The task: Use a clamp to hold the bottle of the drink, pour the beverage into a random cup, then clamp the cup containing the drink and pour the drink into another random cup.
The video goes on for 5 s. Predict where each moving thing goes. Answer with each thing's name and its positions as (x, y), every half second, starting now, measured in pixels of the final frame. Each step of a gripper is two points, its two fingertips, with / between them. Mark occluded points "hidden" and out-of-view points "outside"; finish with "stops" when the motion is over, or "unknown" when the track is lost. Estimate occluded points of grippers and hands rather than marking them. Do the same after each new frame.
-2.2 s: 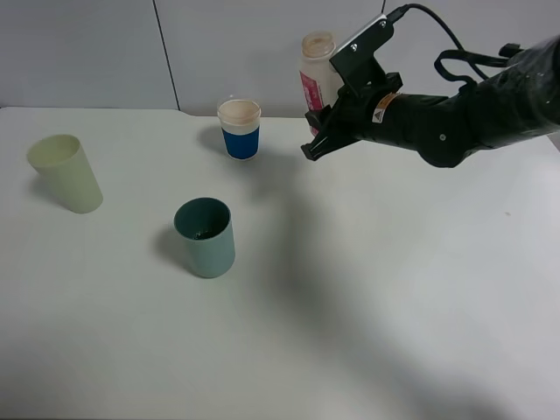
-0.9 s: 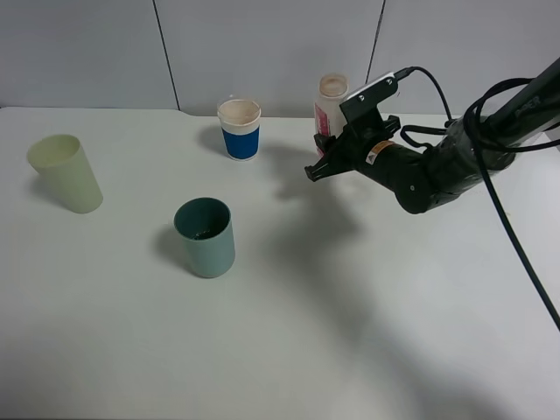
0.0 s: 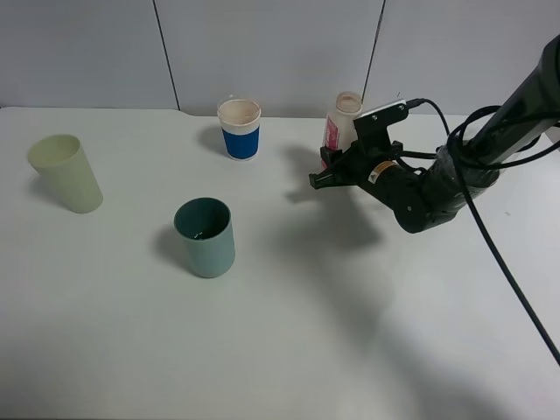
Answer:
right gripper: (322, 150)/(352, 147) (324, 150)/(352, 146) (320, 152)/(357, 144) (319, 151)/(360, 140) (318, 149)/(362, 137) (320, 124)/(365, 114) (323, 99)/(367, 91) (335, 56)/(376, 48) (346, 37)/(385, 26) (407, 15)/(444, 5) (479, 14)/(516, 3)

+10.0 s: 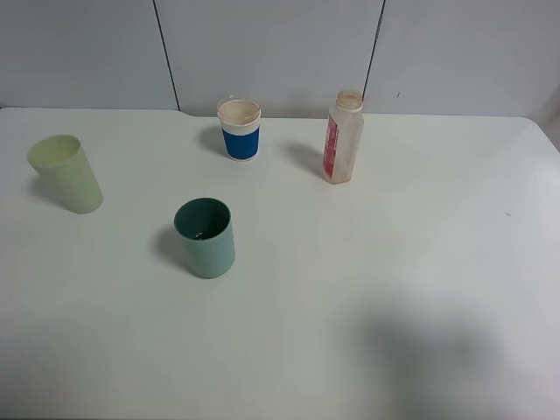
left gripper: outside outside outside outside outside outside outside (52, 183)/(2, 169) (97, 194)/(24, 176) (131, 209)/(57, 187) (143, 222)/(74, 201)

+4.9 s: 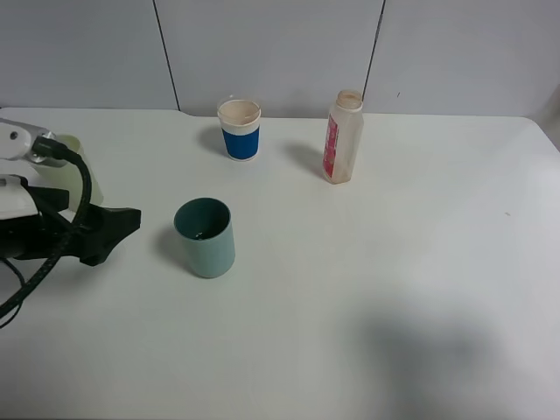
left gripper: (139, 219)/(68, 199) (165, 240)/(101, 213) (172, 252)/(111, 220) (180, 265)/(122, 228) (202, 281)/(152, 245) (207, 287)/(158, 247) (216, 270)/(167, 229) (221, 261)/(174, 221) (231, 259)/(184, 221) (239, 262)/(192, 224) (246, 265)/(198, 226)

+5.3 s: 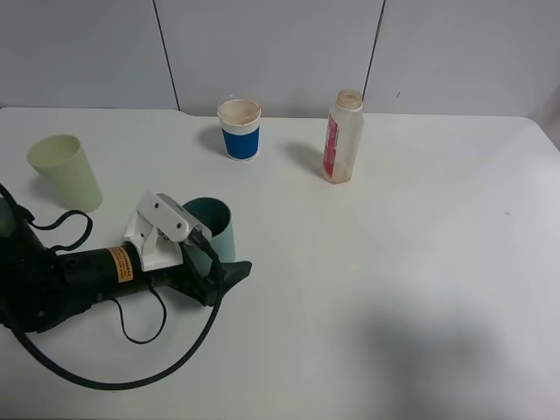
teal cup: (206, 237) (215, 232) (217, 232) (197, 187) (171, 136) (174, 107) (177, 96) (164, 90) (155, 75) (164, 73) (169, 76)
left gripper: (250, 267)/(201, 228) (248, 256)/(207, 230) (248, 257)/(208, 231) (233, 212)/(190, 190) (210, 159)/(165, 143) (209, 131)/(165, 116) (205, 122)/(164, 105) (188, 119)/(150, 100) (175, 108)/(141, 86) (182, 108)/(148, 85) (186, 111)/(153, 88)

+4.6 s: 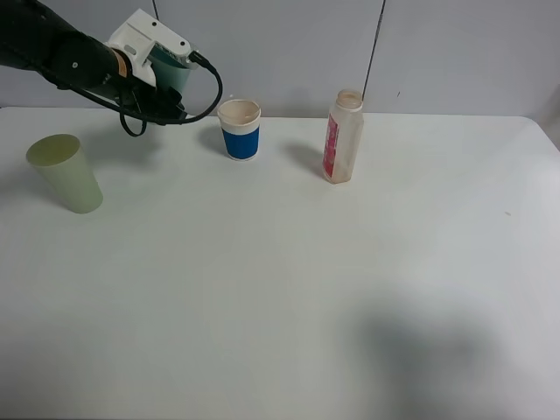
teal cup: (166, 73) (170, 77) (178, 73) (186, 72) (193, 71) (199, 70) (202, 67) (204, 66) (209, 81) stops
left gripper: (184, 108)/(150, 86) (187, 112)/(154, 88) (192, 109)/(162, 84) (197, 109)/(169, 82) (203, 110)/(178, 80) (205, 110)/(184, 77) (204, 109)/(187, 75) (205, 110)/(189, 73) (208, 123)/(195, 84) (205, 122)/(195, 83) (202, 121)/(195, 81)

